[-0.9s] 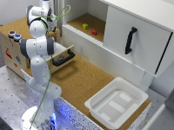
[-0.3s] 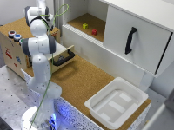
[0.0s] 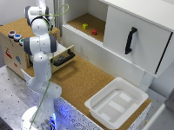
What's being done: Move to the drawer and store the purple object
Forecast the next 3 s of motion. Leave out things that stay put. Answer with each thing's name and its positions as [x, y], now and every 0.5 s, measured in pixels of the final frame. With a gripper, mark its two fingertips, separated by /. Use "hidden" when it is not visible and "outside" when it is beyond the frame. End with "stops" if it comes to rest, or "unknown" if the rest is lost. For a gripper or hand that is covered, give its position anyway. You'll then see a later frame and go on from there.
small purple block: hidden hidden hidden hidden [52, 45] [54, 50] [53, 52]
gripper: [49, 30]/[40, 28] [47, 29]/[43, 28] [48, 29]/[45, 28] [52, 33]/[48, 33] [56, 42]/[52, 42] [56, 46]/[52, 47] [54, 48]/[51, 49]

